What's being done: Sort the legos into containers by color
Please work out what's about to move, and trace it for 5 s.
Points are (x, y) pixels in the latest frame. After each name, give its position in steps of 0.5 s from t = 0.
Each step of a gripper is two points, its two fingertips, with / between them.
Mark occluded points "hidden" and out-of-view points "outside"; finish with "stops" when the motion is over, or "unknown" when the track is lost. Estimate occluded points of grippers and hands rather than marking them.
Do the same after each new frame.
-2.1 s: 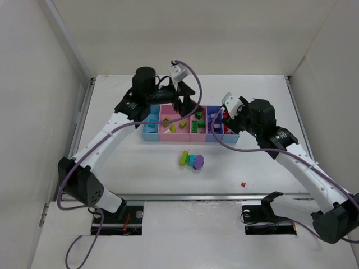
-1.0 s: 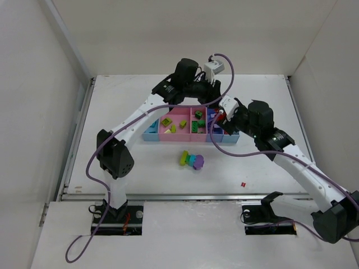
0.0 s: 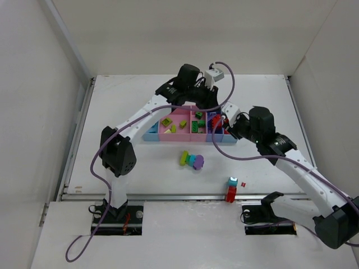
red lego brick: (216, 119) (216, 119) (217, 120) hidden hidden hidden hidden hidden (213, 100) (209, 96) (204, 95)
red lego brick: (217, 124) (216, 124) (216, 125) (216, 126) (214, 126) (214, 126) (213, 125) (212, 123) (214, 110) (212, 103) (207, 102)
robot's left gripper: (218, 108)/(220, 109) (185, 98)/(191, 101) (171, 100)/(179, 102) (168, 101)/(176, 103) (165, 102)/(173, 105) (165, 104)/(173, 107) (165, 105)/(172, 108) (164, 106)/(172, 109) (168, 105)/(178, 111) (187, 90)/(198, 102) (198, 94)/(207, 105)
robot's right gripper: (225, 125)/(229, 119) (212, 105)/(221, 99) (211, 117)/(218, 114) (210, 126)/(220, 123) (210, 124)/(214, 123) (210, 127)/(220, 125) (207, 124)/(219, 122) (209, 123)/(217, 122) (214, 105)/(223, 103) (210, 107)/(218, 101) (202, 108)/(209, 101)

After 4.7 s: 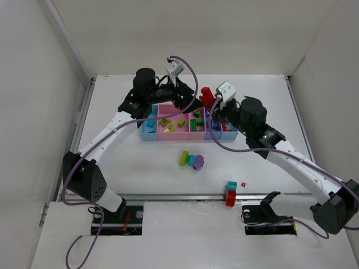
red lego brick: (206, 94) (203, 95) (200, 106) (197, 118) (194, 127) (190, 127) (188, 120) (191, 112) (206, 111) (226, 113) (228, 117)
red lego brick: (209, 101) (205, 103) (204, 110) (202, 118) (203, 124) (215, 122) (223, 121) (226, 121) (228, 124) stops
robot's left gripper: (194, 91)/(204, 103) (199, 96)/(205, 101) (200, 100)/(204, 104) (196, 114)/(197, 121) (197, 124)/(195, 132) (196, 125)/(194, 133) (187, 120)/(189, 127) (189, 108)/(193, 113) (199, 106)/(203, 112) (226, 108)/(230, 113) (226, 104)/(236, 117)
robot's right gripper: (206, 106)/(213, 99) (202, 108)/(209, 101) (201, 109)/(208, 102) (205, 122)/(216, 102) (198, 135)/(199, 117) (197, 132)/(197, 124) (223, 117)/(228, 112) (227, 114)/(233, 111) (225, 107)/(243, 101) (249, 93)/(271, 95) (250, 97)/(272, 98)

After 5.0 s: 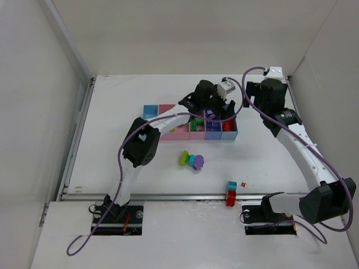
teal oval lego: (232, 186) (232, 186) (232, 186) (230, 186) (224, 178) (207, 152) (186, 124) (178, 121) (172, 120) (168, 121) hidden
red flower-shaped lego: (231, 194) (231, 194) (231, 194) (230, 194) (224, 187) (208, 162) (188, 134) (182, 130) (178, 130) (175, 141) (188, 148)
red square lego: (230, 202) (230, 202) (230, 202) (229, 202) (224, 194) (209, 169) (191, 138) (185, 134) (181, 133) (174, 143) (188, 152)
robot's left gripper: (226, 104)/(236, 117) (188, 99)/(203, 116) (160, 119)/(178, 132) (156, 120)/(174, 134) (156, 122)/(174, 137) (169, 136)/(180, 156) (176, 126)/(184, 147) (171, 110)/(181, 131) (179, 117)/(182, 133) (178, 124)/(179, 133) (161, 127)/(165, 134)
robot's right gripper: (250, 97)/(272, 98) (245, 108)/(268, 109) (219, 180)/(239, 181) (224, 186)/(239, 188) (224, 183)/(231, 183) (204, 136)/(211, 135) (181, 125)/(185, 118) (172, 117)/(174, 110) (166, 122)/(168, 114) (166, 124)/(167, 116) (153, 124)/(154, 118)

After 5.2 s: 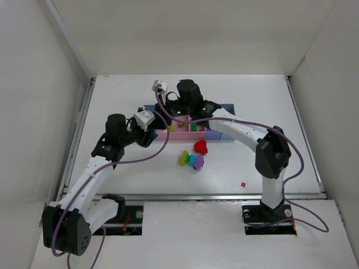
teal oval lego: hidden (171, 99) (163, 102) (152, 112) (151, 116) (150, 116) (150, 116) (150, 116) (150, 116) (150, 116) hidden
red flower-shaped lego: (200, 147) (207, 148) (208, 148) (208, 148) (208, 148) (208, 148) (208, 148) (208, 148) (207, 142) (188, 127) (175, 125)
red square lego: (204, 151) (210, 153) (211, 153) (211, 153) (211, 153) (211, 153) hidden hidden hidden (190, 128) hidden
robot's left gripper: (151, 128)/(157, 134) (147, 131)/(149, 132) (143, 127)/(144, 127) (141, 126)/(142, 126) (138, 125)/(146, 129) (138, 122)/(147, 127) (139, 122)/(148, 127) (138, 122)/(148, 127) (140, 122)/(150, 129) (161, 122)/(168, 137) (170, 114)/(177, 128)
robot's right gripper: (147, 124)/(149, 119) (158, 96)/(163, 94) (159, 94)/(165, 92) (150, 105)/(154, 104) (142, 109)/(154, 104) (186, 107)/(195, 103) (206, 155)/(218, 150) (208, 155)/(216, 151) (208, 153)/(214, 150) (192, 134)/(197, 127) (181, 129)/(184, 122)

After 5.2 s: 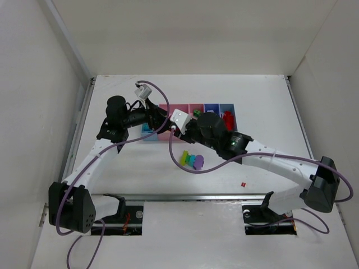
red flower-shaped lego: (171, 126) (168, 124) (167, 121) (165, 118) (182, 112) (215, 103) (231, 115) (229, 120) stops
robot's left gripper: (168, 112)/(177, 122) (171, 116)/(174, 119) (162, 114)/(167, 116) (161, 110)/(166, 112) (178, 105)/(183, 109) (219, 96)/(223, 100) (230, 108)/(236, 110) (222, 113)/(231, 116) (187, 83)/(203, 90) (150, 120)/(167, 126) (143, 119)/(159, 124)
robot's right gripper: (176, 130)/(180, 123) (177, 129)/(181, 122) (229, 105)/(235, 105) (221, 114)/(227, 114) (215, 108)/(231, 110) (257, 88)/(275, 97) (265, 104)/(284, 114) (272, 105)/(292, 114) (257, 100)/(277, 105) (236, 168)/(247, 173) (229, 175)/(244, 186)

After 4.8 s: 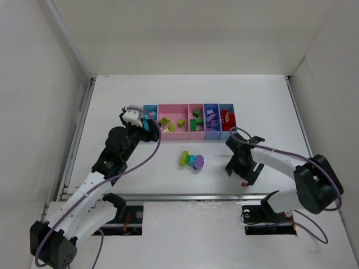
robot's left gripper: (143, 118)/(160, 122) (144, 120)/(161, 124) (145, 120)/(162, 125) (145, 120)/(161, 124) (144, 121)/(161, 125) (144, 121)/(161, 126) (168, 129)/(177, 144) (225, 159)/(222, 174) (243, 181)/(241, 193) (247, 180)/(246, 191) (249, 183)/(248, 189)
robot's right gripper: (231, 176)/(246, 185) (230, 176)/(244, 187) (231, 174)/(244, 184) (231, 173)/(243, 186) (230, 165)/(243, 180) (240, 177)/(244, 190) (236, 136)/(245, 149) (247, 101)/(264, 112) (254, 101)/(273, 109) (249, 107)/(269, 112) (251, 107)/(271, 112)

